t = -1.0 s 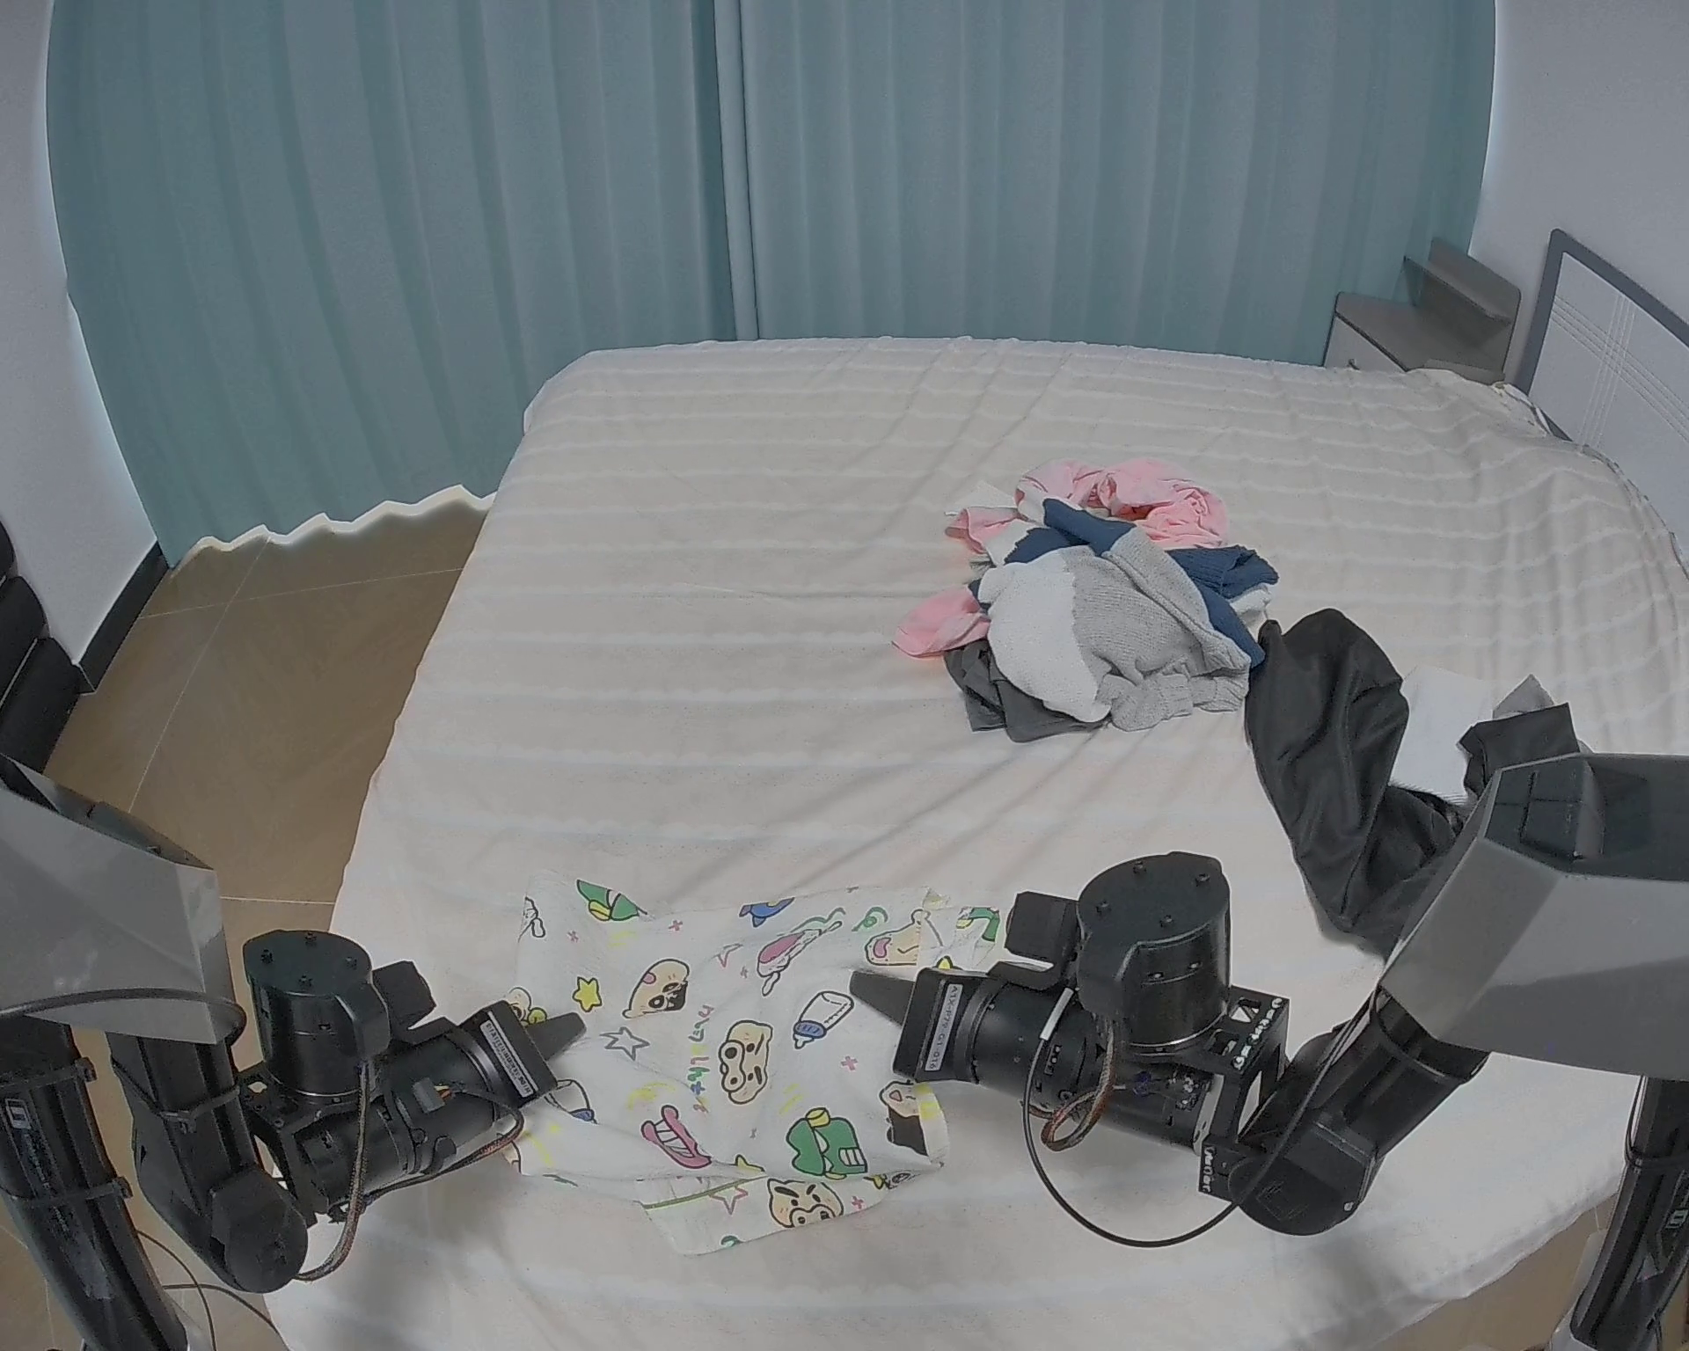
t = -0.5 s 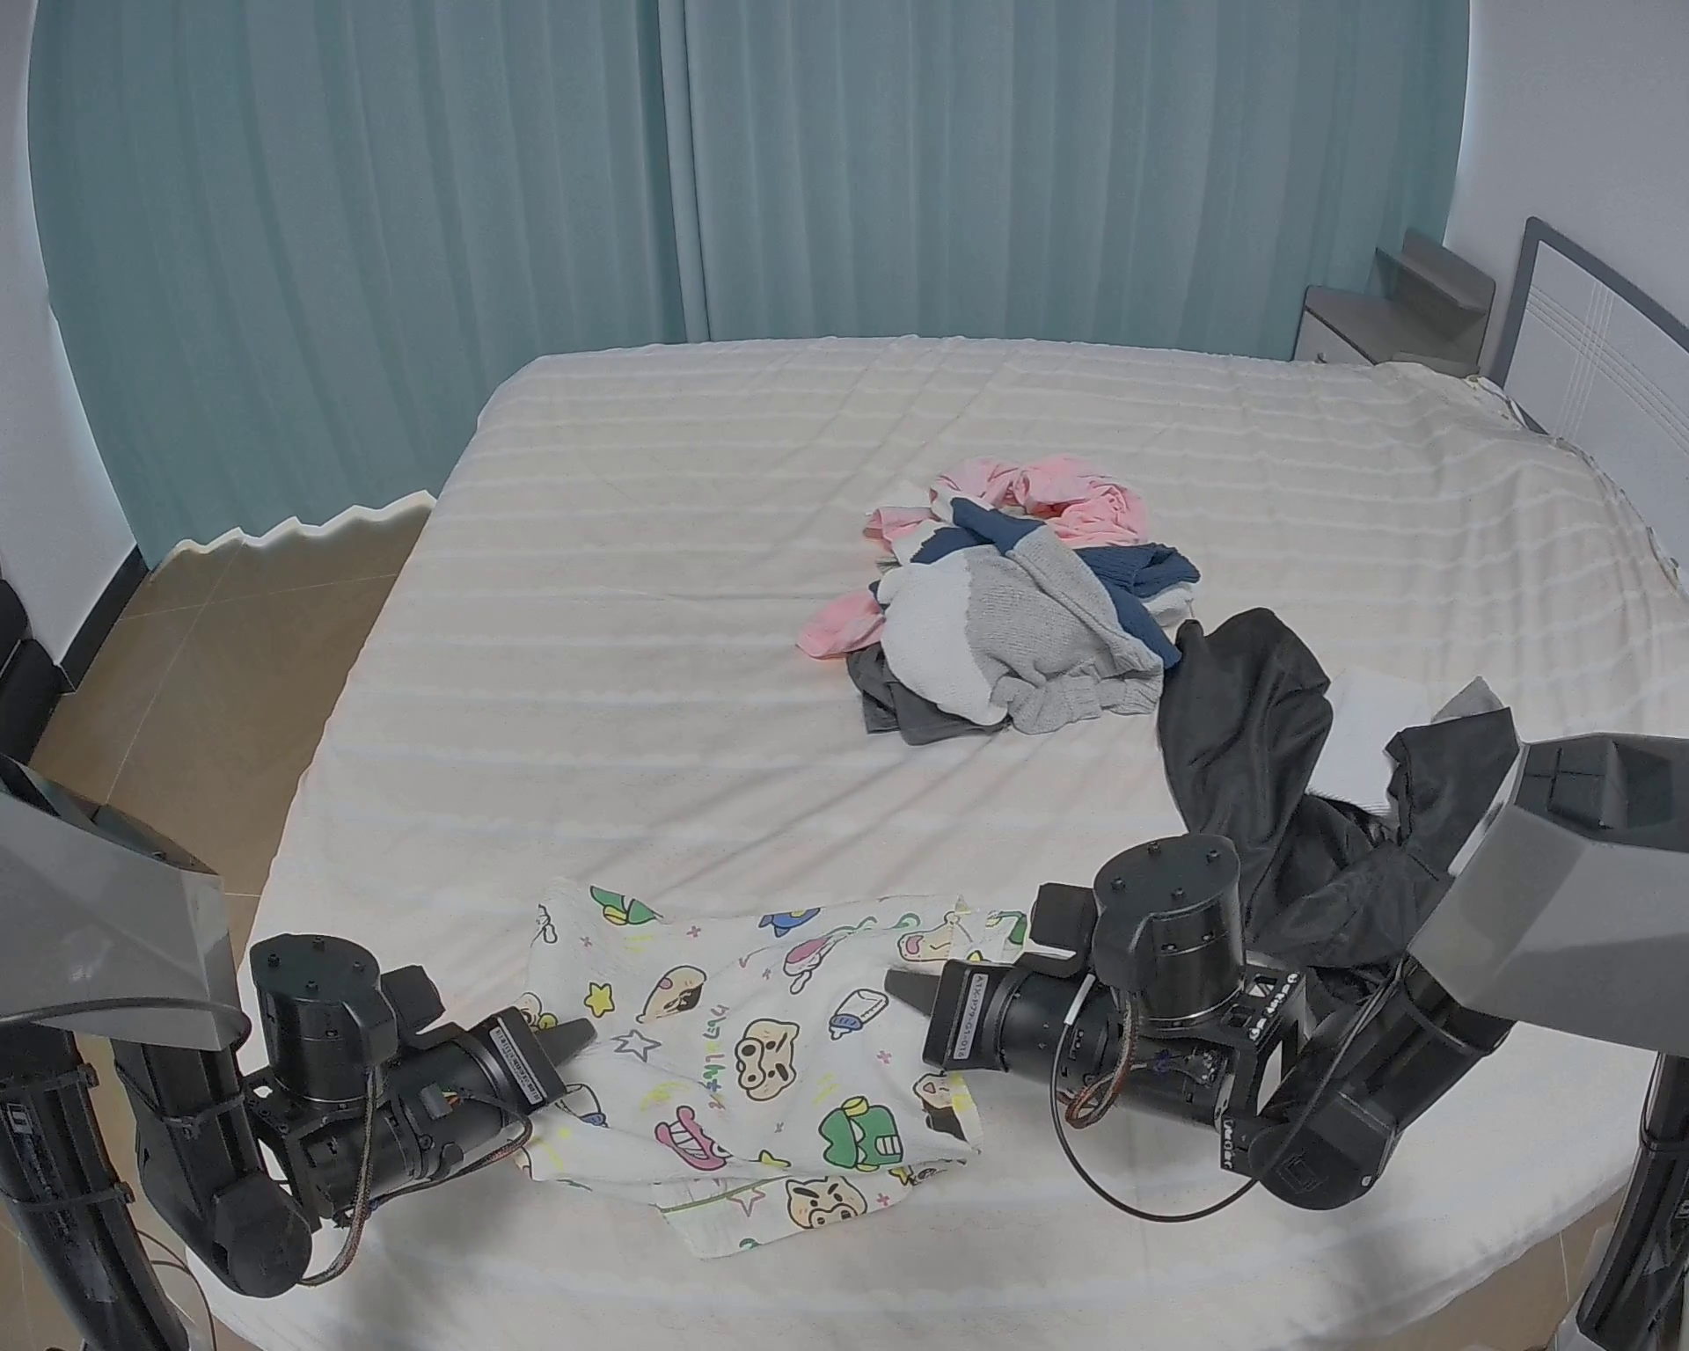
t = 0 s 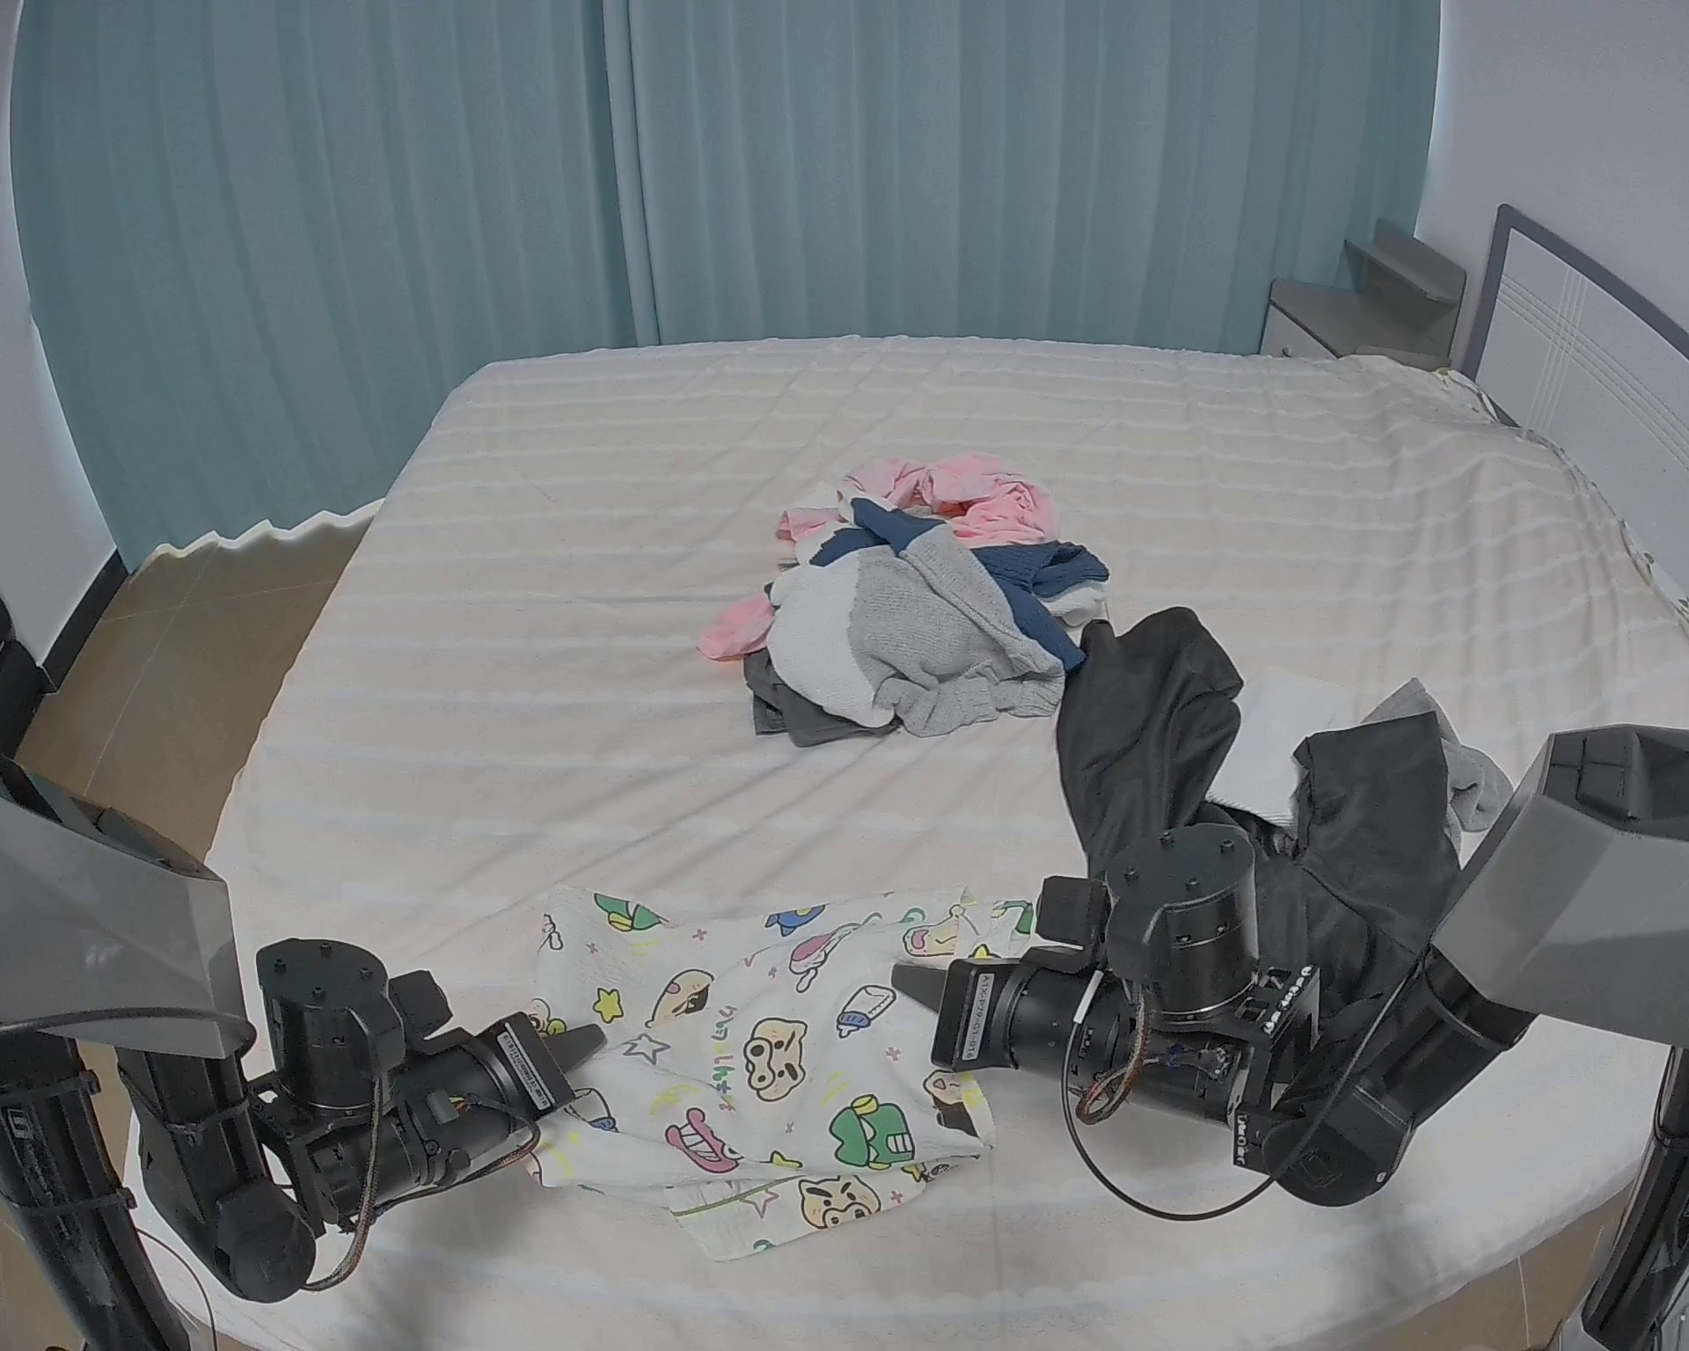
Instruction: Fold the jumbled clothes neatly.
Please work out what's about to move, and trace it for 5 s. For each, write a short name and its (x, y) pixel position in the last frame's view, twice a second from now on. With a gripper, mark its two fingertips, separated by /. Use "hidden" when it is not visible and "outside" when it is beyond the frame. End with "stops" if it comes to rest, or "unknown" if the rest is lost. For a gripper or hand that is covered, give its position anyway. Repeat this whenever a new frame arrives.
white cartoon-print garment: (765, 1066) (776, 1077) (776, 1098) (767, 1118) stops
robot's left gripper: (585, 1035)/(592, 1031) (598, 1041)/(605, 1037) (597, 1053)/(604, 1049) (598, 1078)/(606, 1074) (602, 1105)/(610, 1102) (565, 1124)/(652, 1090) (540, 1089)/(635, 1046) (458, 951)/(542, 906) (303, 974)/(390, 963) (86, 1070)/(171, 1090) (78, 1135)/(192, 1190)
robot's right gripper: (897, 957)/(905, 957) (908, 971)/(917, 970) (912, 1013)/(920, 1013) (912, 1056)/(920, 1056) (919, 1094)/(926, 1094) (892, 1107)/(955, 1098) (879, 1082)/(1001, 1062) (1023, 993)/(1156, 975) (1352, 948)/(1450, 933) (1594, 984)/(1655, 978) (1594, 1105)/(1673, 1058)

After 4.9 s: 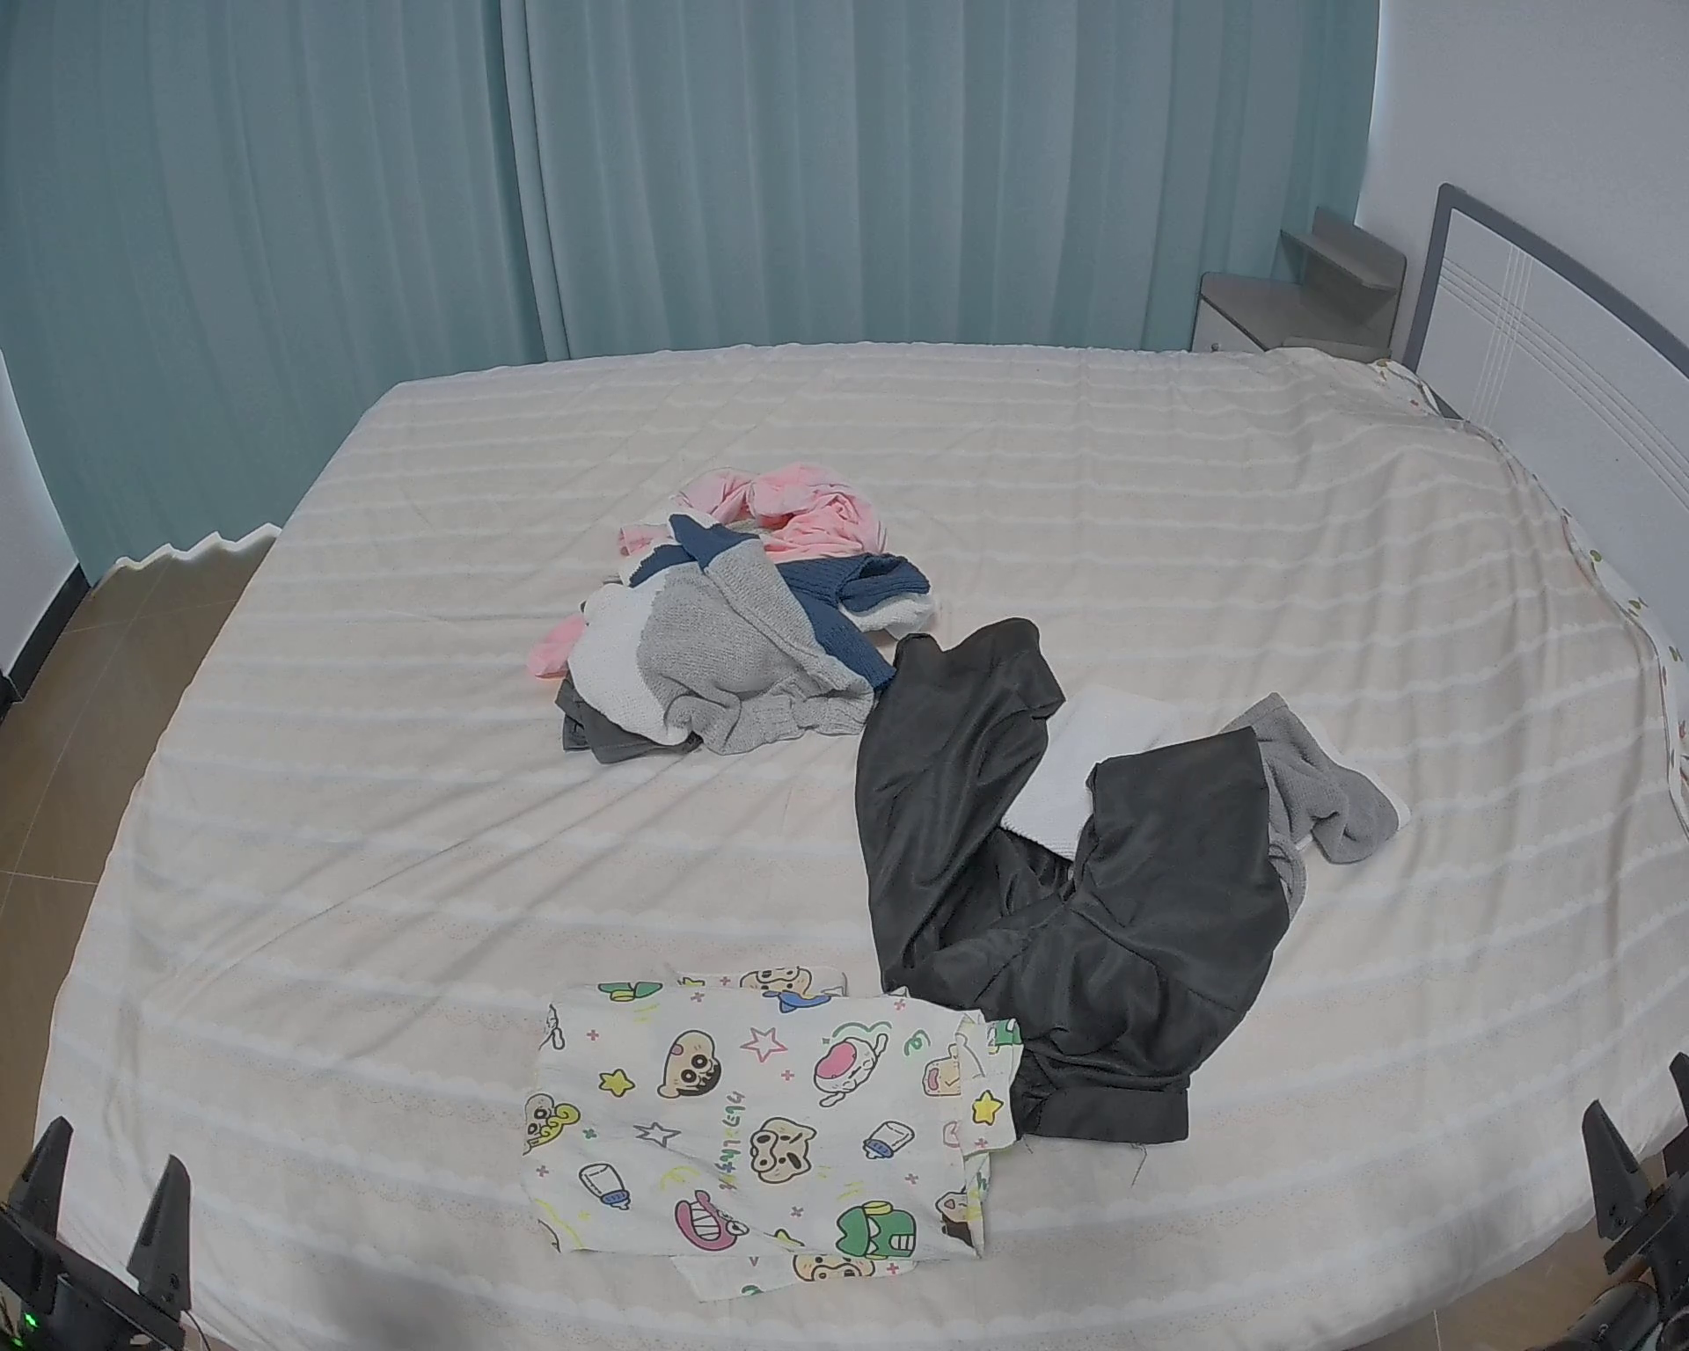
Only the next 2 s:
robot's left gripper: (66, 1131)/(172, 1171) (75, 1132)/(195, 1198) stops
robot's right gripper: (1600, 1093)/(1678, 1051) (1550, 1171)/(1633, 1081) (1543, 1182)/(1625, 1087) (1530, 1185)/(1618, 1092) (1486, 1283)/(1563, 1142)

